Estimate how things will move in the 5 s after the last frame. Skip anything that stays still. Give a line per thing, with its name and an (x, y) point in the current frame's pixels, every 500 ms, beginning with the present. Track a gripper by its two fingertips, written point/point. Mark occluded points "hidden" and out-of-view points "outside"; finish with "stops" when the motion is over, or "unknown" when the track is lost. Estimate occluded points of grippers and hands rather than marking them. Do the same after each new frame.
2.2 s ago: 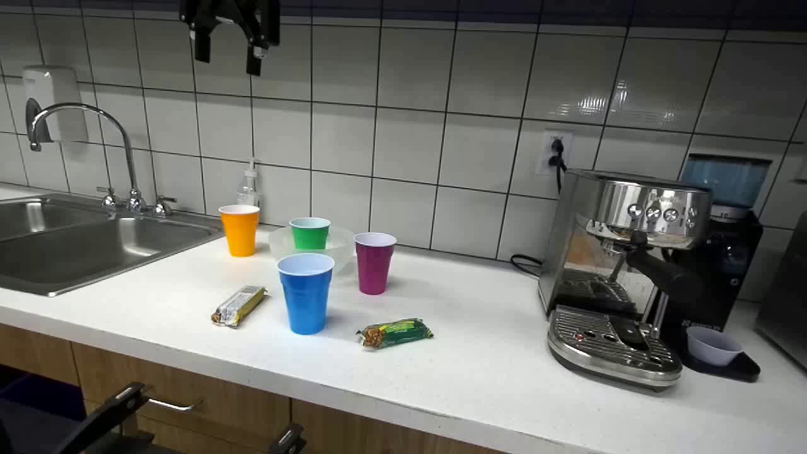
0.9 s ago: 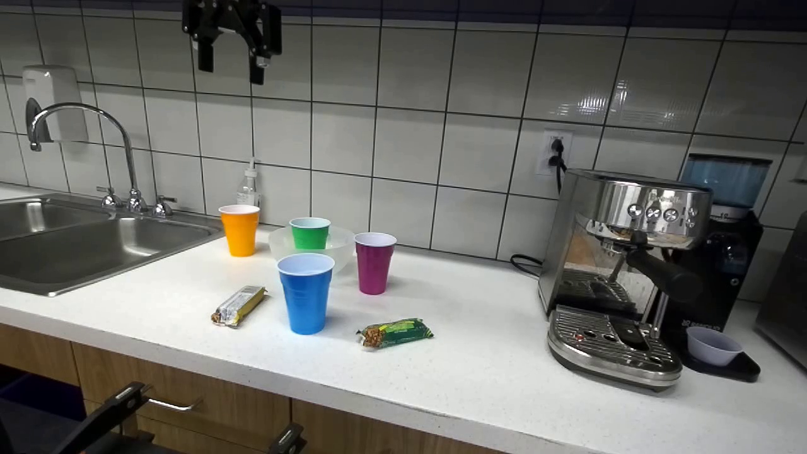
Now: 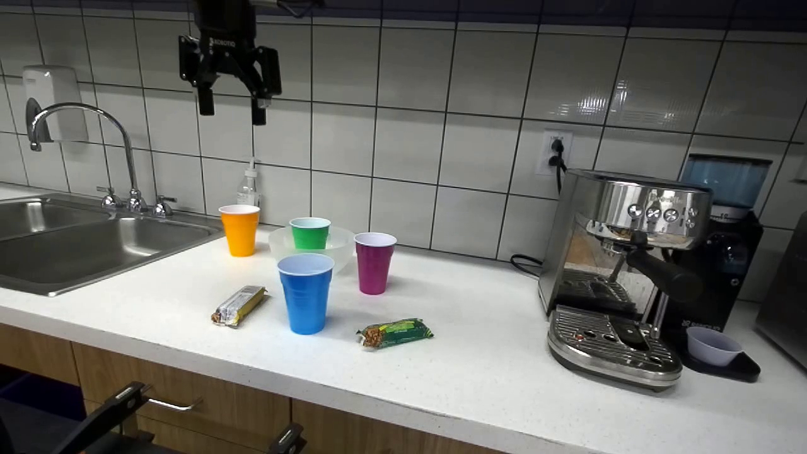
gripper: (260, 125)/(210, 116) (288, 150)/(239, 142) (320, 174)/(274, 166) (348, 202)/(306, 193) (363, 224)/(325, 214) (385, 236)/(352, 226) (404, 243)/(374, 232) (409, 253)/(380, 243) stops

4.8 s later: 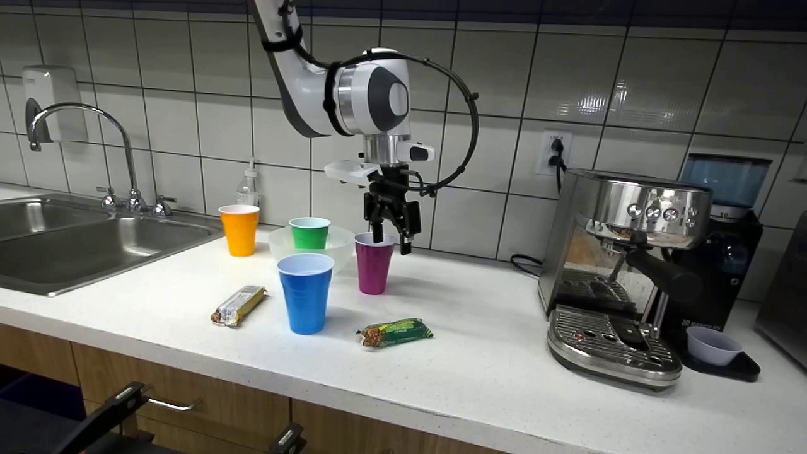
purple plastic cup: (373, 262) (373, 262) (373, 262) (378, 264) (384, 261) (388, 251) (379, 238) (369, 226) (359, 220) (354, 218) (347, 213)
gripper: (406, 255)/(379, 245) (406, 260)/(378, 249) (401, 273)/(381, 264) (394, 274)/(389, 272) (396, 270)/(394, 269) (402, 256)/(400, 256) (399, 241)/(396, 240) (389, 230)/(387, 230) (380, 220)/(376, 219) (374, 218)/(373, 218) (370, 213)/(368, 213)

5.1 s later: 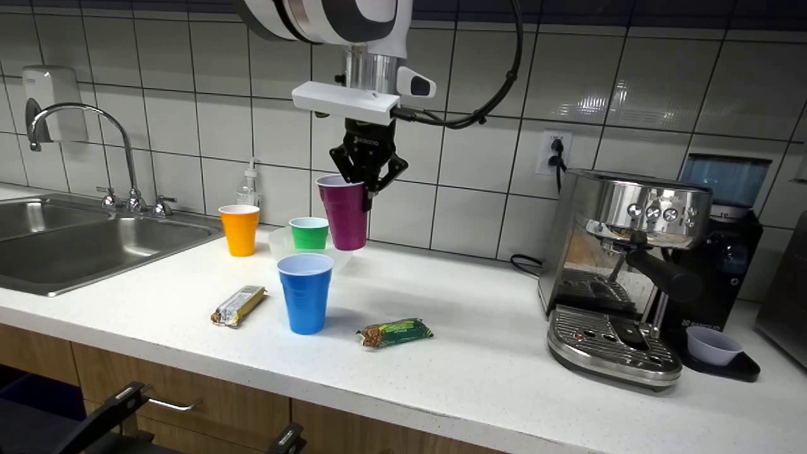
purple plastic cup: (345, 212) (328, 210) (317, 211) (311, 215) (306, 223) (304, 231) (303, 239) (303, 258) (303, 285) stops
gripper: (365, 211)/(364, 211) (350, 208)/(349, 208) (339, 211)/(338, 211) (334, 214)/(333, 214) (329, 222)/(328, 222) (326, 231)/(325, 231) (327, 239)/(326, 239) (328, 244)/(326, 244) (339, 249)/(314, 242) (353, 246)/(303, 233) (354, 246)/(305, 234)

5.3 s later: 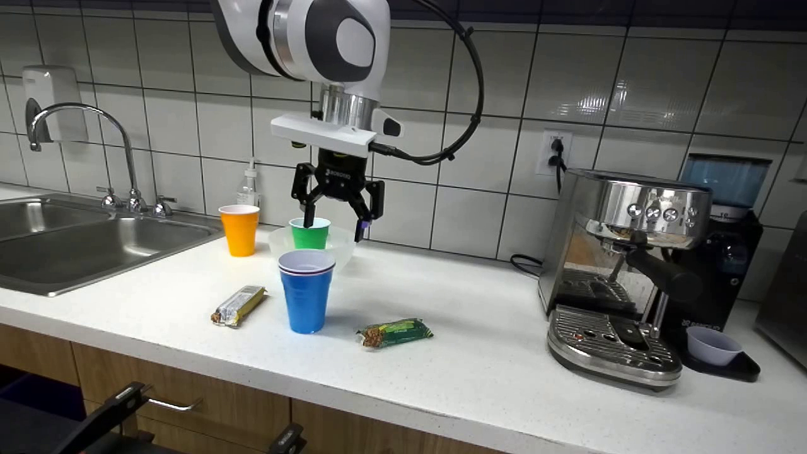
gripper: (357, 241)/(310, 229) (356, 234)/(313, 224) (355, 236)/(314, 226) (356, 235)/(315, 226) (356, 235)/(315, 226) (354, 236)/(313, 227) (347, 233)/(306, 224) (341, 233)/(303, 223) stops

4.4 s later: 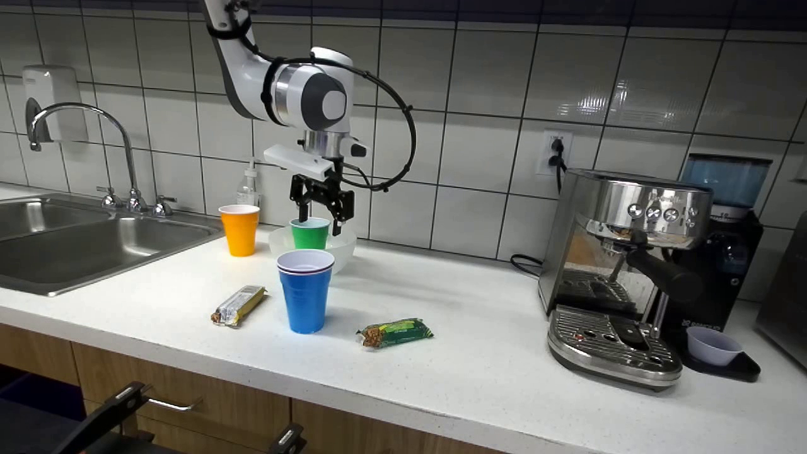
green plastic cup: (310, 241) (310, 241) (310, 241) (310, 241) (310, 241) (308, 241) (306, 241) (309, 234) (305, 224) (303, 216) (303, 213)
gripper: (336, 235)/(304, 223) (336, 232)/(305, 220) (332, 235)/(303, 222) (332, 239)/(304, 226) (330, 242)/(308, 232) (322, 240)/(317, 237) (321, 239)/(320, 238) (323, 232)/(322, 232) (319, 219)/(317, 218) (319, 210)/(318, 210) (321, 210)/(319, 210)

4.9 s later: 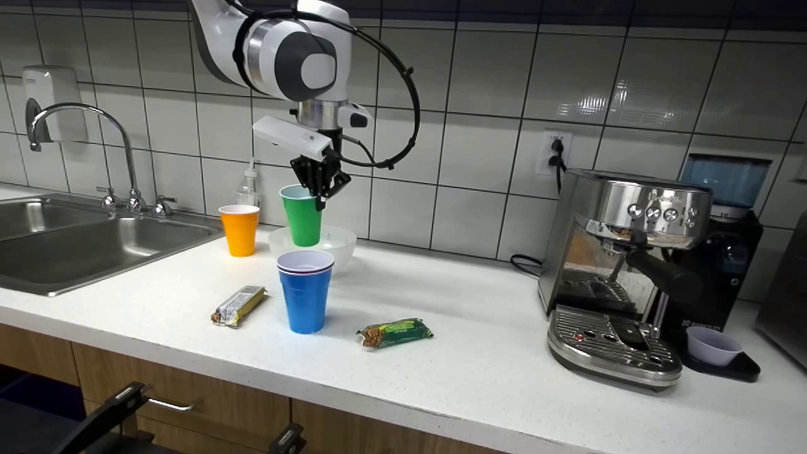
green plastic cup: (303, 214) (304, 210) (305, 206) (307, 201) (312, 193) (313, 191) (306, 194) (300, 196) (299, 198) (298, 201) (298, 205)
gripper: (320, 210)/(319, 210) (322, 208)/(321, 208) (323, 198)/(321, 197) (327, 194)/(325, 193) (337, 181)/(335, 180) (336, 182)/(334, 181) (329, 185)/(327, 185) (321, 185)/(319, 184) (324, 187)/(321, 186) (326, 191)/(323, 191) (324, 194)/(322, 193)

